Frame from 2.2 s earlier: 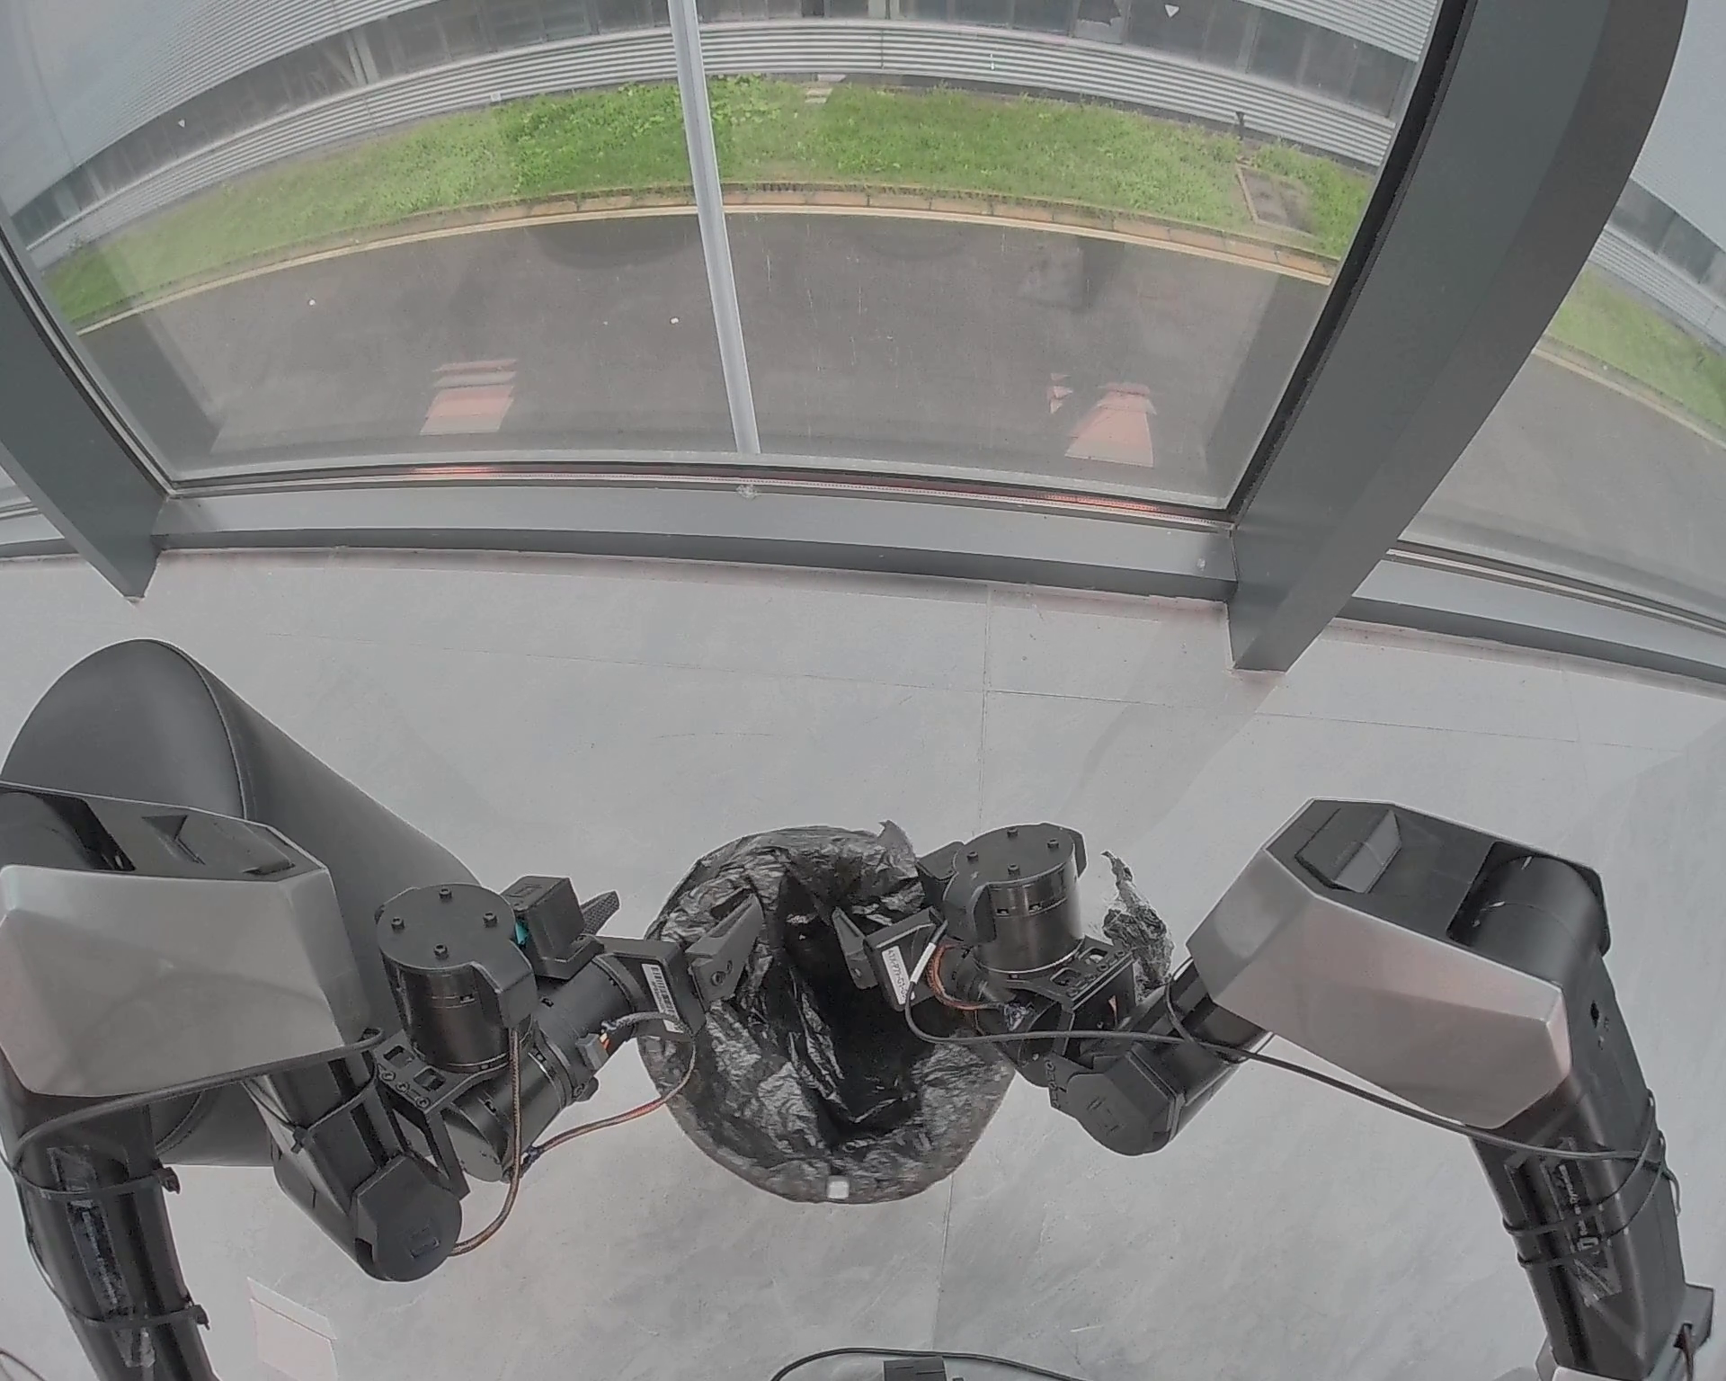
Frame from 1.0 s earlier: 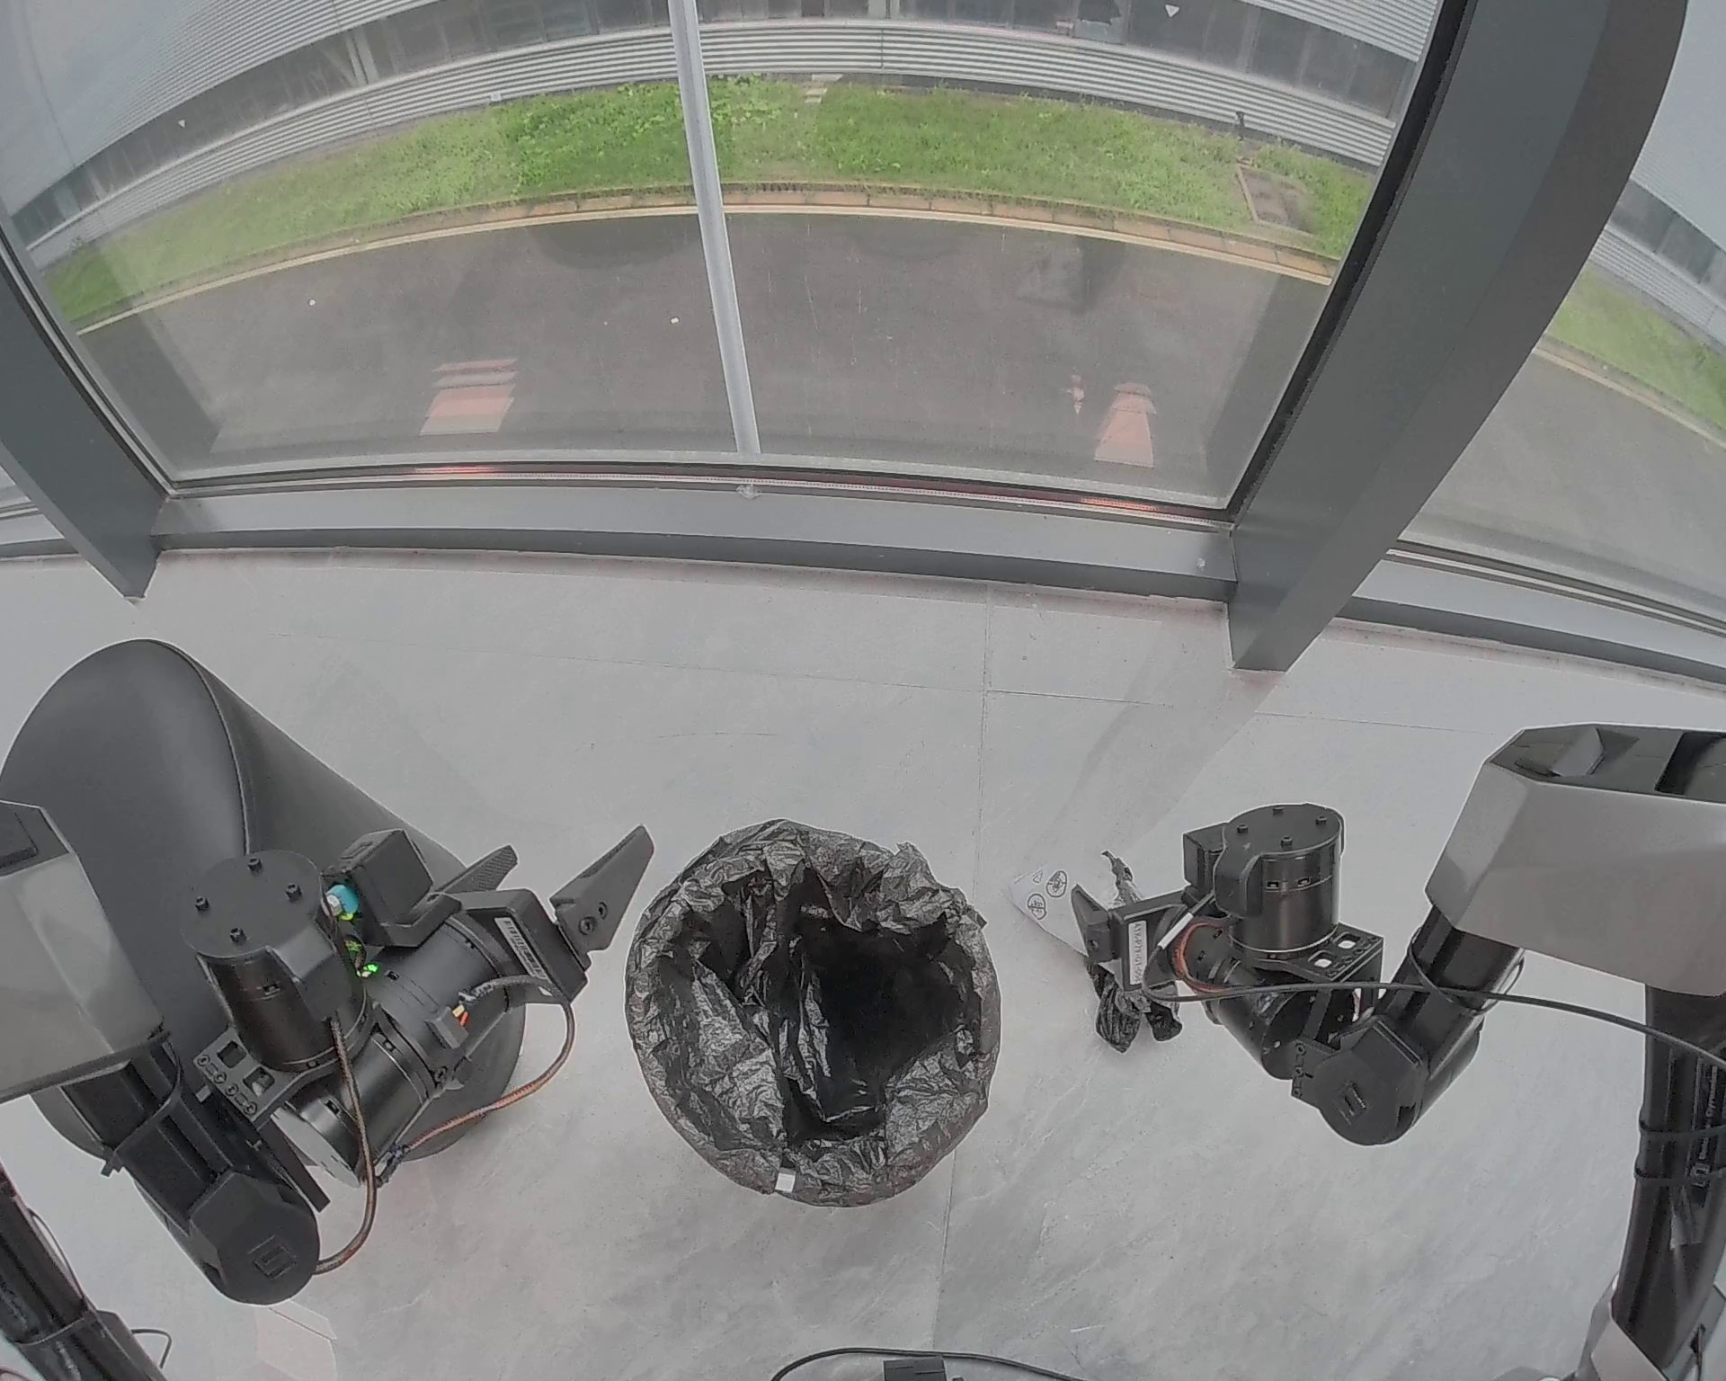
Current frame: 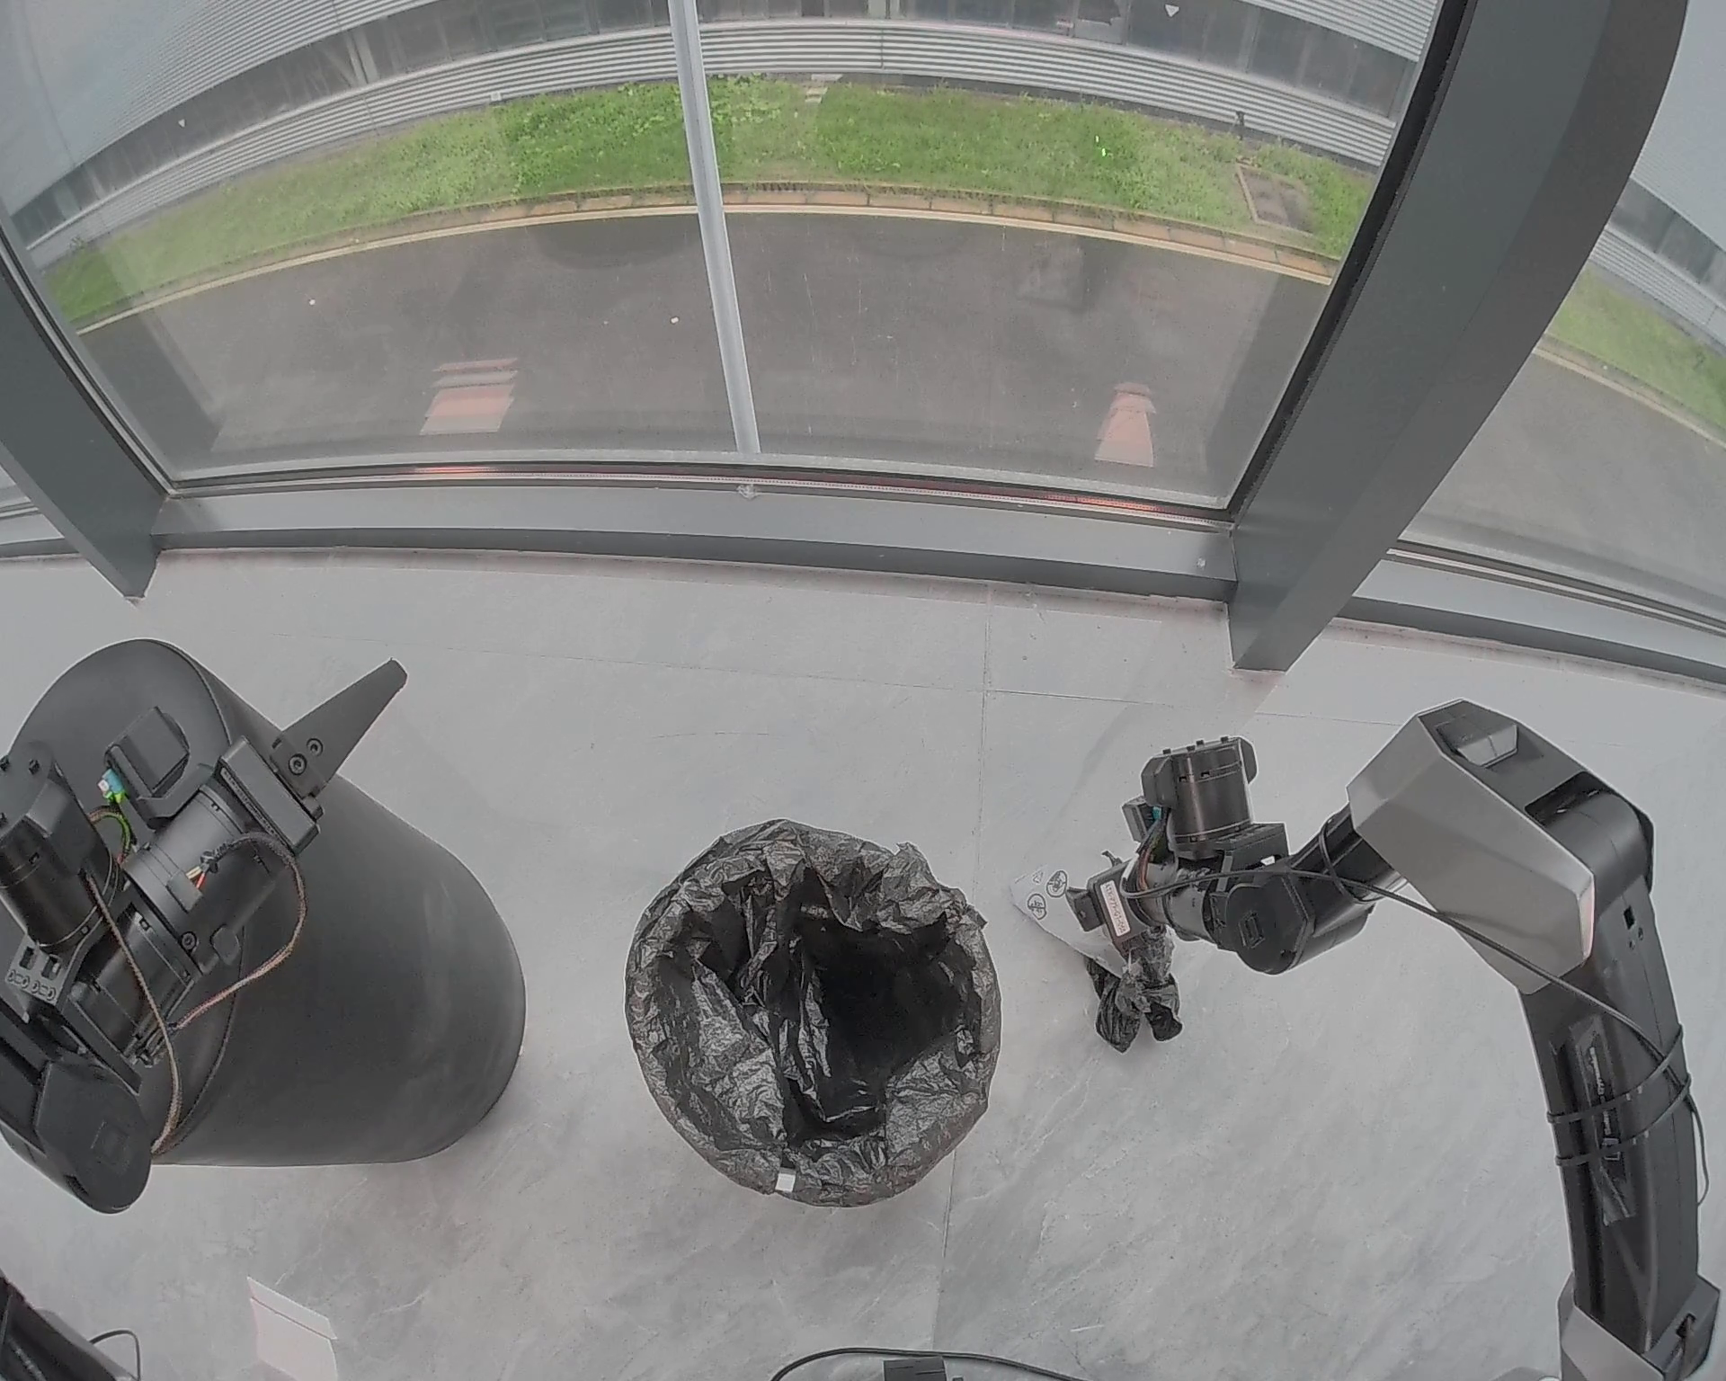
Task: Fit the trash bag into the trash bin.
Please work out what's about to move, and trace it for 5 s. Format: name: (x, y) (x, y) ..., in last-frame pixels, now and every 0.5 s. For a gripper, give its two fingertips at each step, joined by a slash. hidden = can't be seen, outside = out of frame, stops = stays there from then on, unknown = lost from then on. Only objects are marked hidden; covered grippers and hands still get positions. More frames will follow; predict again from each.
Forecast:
crumpled black plastic with white printed wrapper: (1111, 949) (1111, 949) (1111, 949) (1111, 949) (1111, 949) (1111, 945) (1111, 939) (1108, 851) (1075, 780) (948, 801) (838, 886)
robot's left gripper: (348, 741)/(400, 682) (342, 741)/(393, 681) (352, 756)/(404, 697) (356, 762)/(410, 703) (359, 767)/(413, 708) (360, 770)/(415, 711) (359, 769)/(414, 709) (356, 763)/(410, 704) (353, 757)/(406, 699) (356, 764)/(411, 706) (364, 774)/(419, 716)
robot's right gripper: (1074, 898)/(1173, 851) (1064, 903)/(1158, 850) (1060, 929)/(1147, 870) (1063, 927)/(1147, 865) (1056, 924)/(1139, 861) (1091, 899)/(1101, 892) (1089, 885)/(1094, 881) (1092, 781)/(1099, 777) (1084, 698)/(1092, 694) (979, 700)/(991, 698) (824, 878)/(836, 874)

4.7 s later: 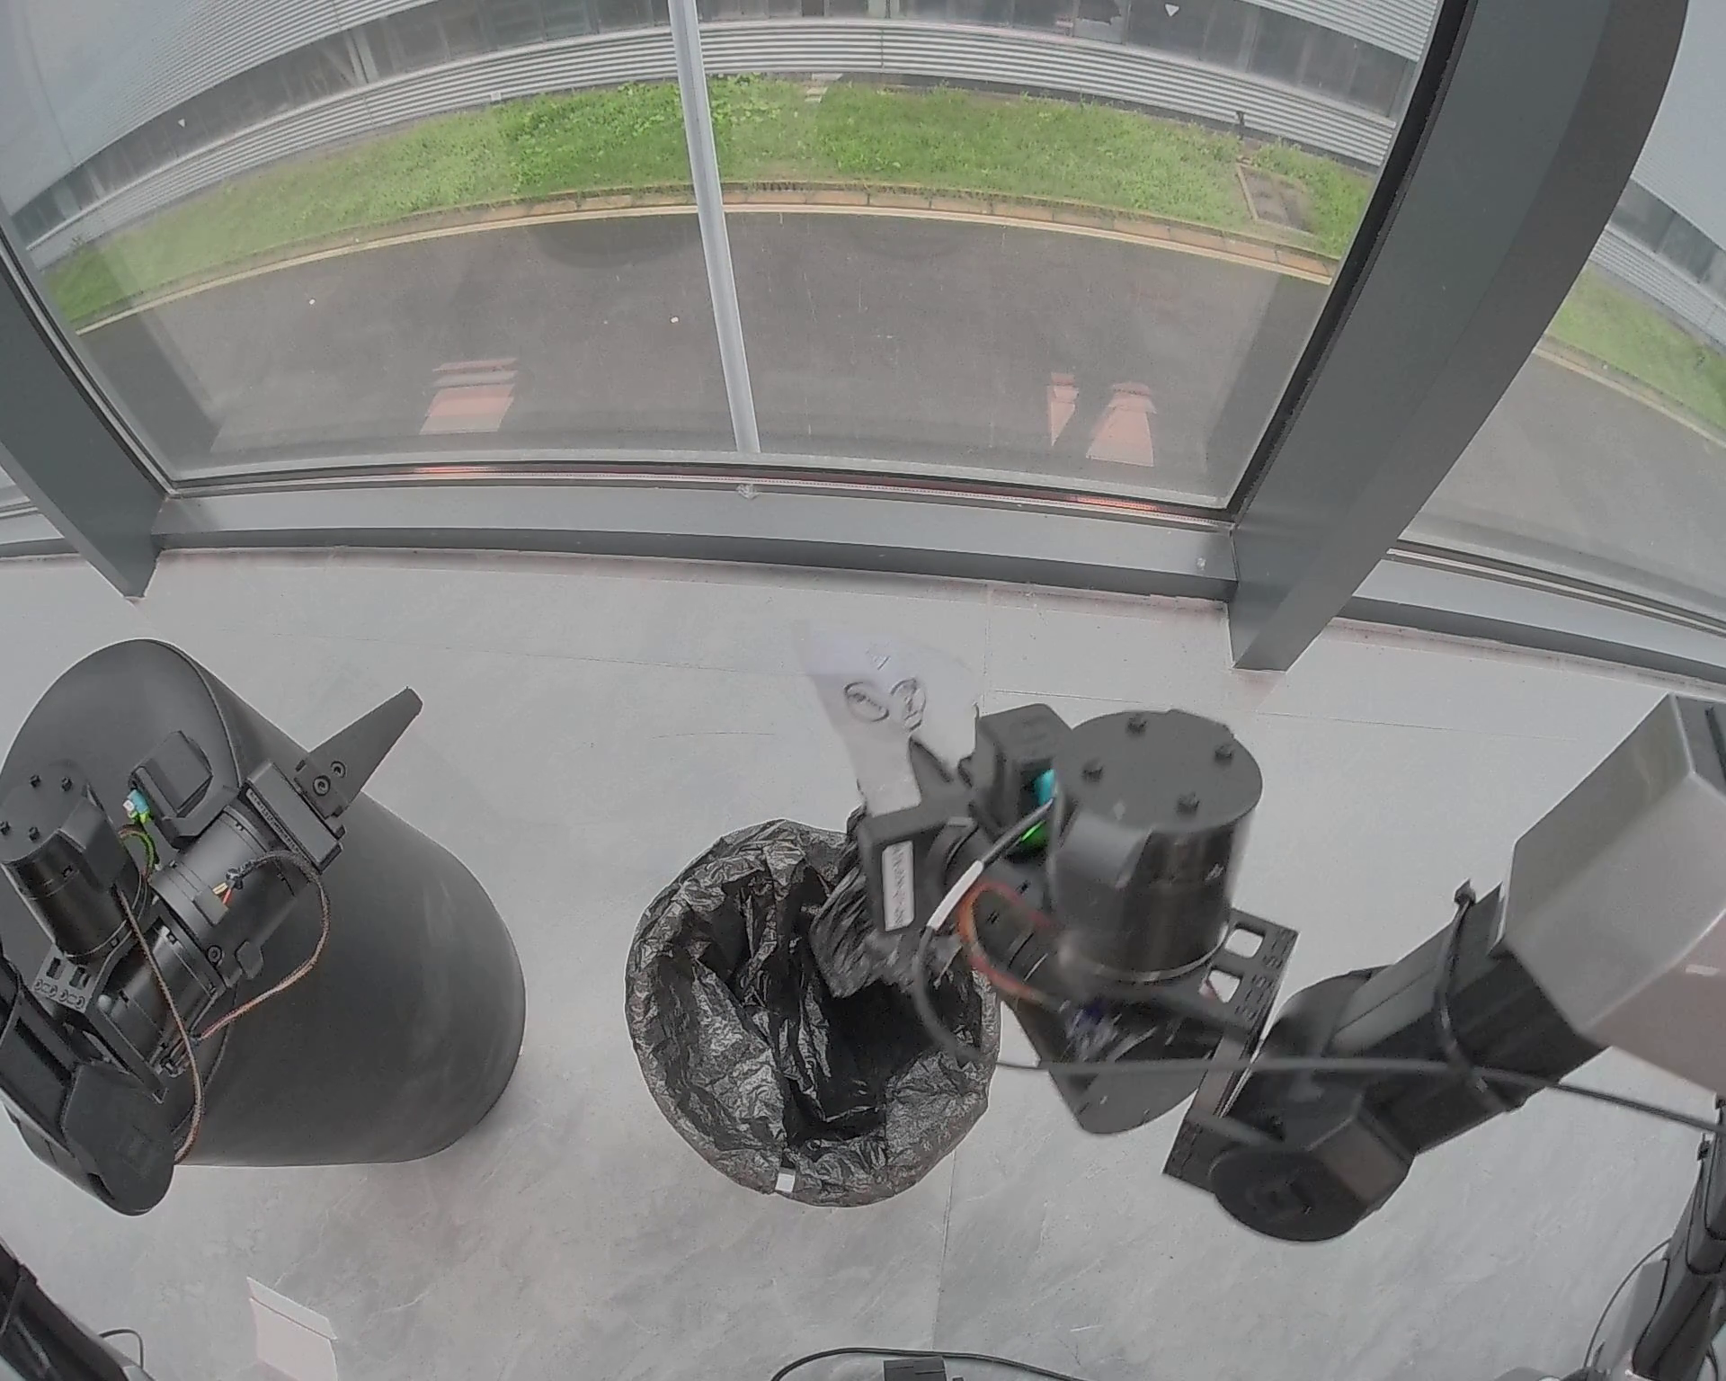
crumpled black plastic with white printed wrapper: (885, 828) (806, 925) (812, 927) (817, 929) (819, 938) (817, 949) hidden hidden hidden hidden (849, 999)
robot's left gripper: (360, 769)/(415, 711) (364, 778)/(420, 721) (364, 783)/(419, 726) (364, 782)/(420, 726) (367, 788)/(424, 732) stops
robot's right gripper: (910, 759)/(922, 756) (809, 895)/(821, 891) (826, 900)/(837, 897) (829, 907)/(841, 904) (830, 903)/(841, 900) (752, 943)/(905, 893) (739, 951)/(903, 895) (733, 1065)/(874, 1002) (664, 995)/(808, 969) (705, 1020)/(844, 993) (737, 1021)/(872, 997)

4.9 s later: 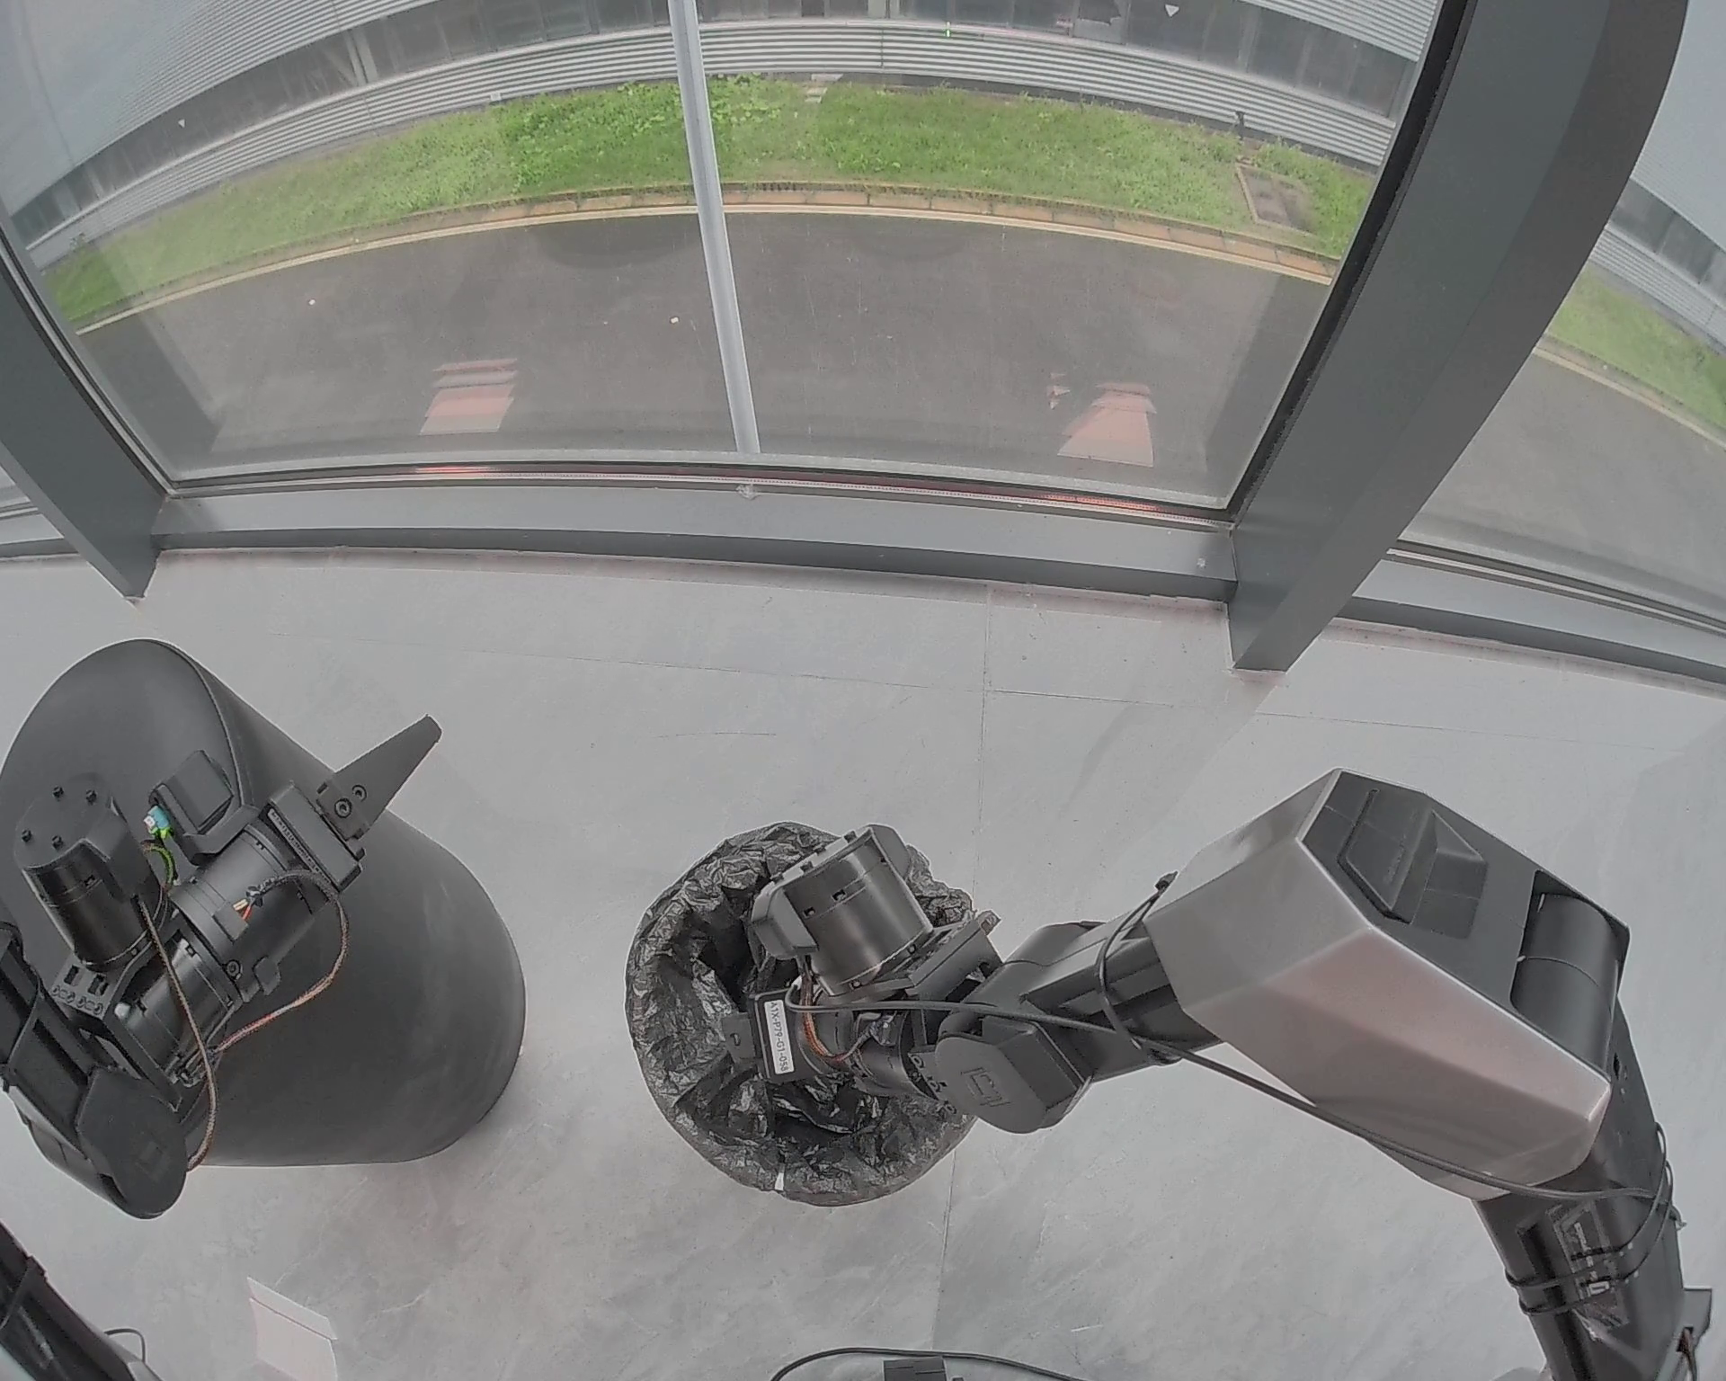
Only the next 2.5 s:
robot's right gripper: (735, 1024)/(871, 1000) (733, 998)/(864, 975) (714, 986)/(841, 962) (732, 972)/(852, 946) (722, 977)/(849, 950) (738, 1010)/(891, 969)

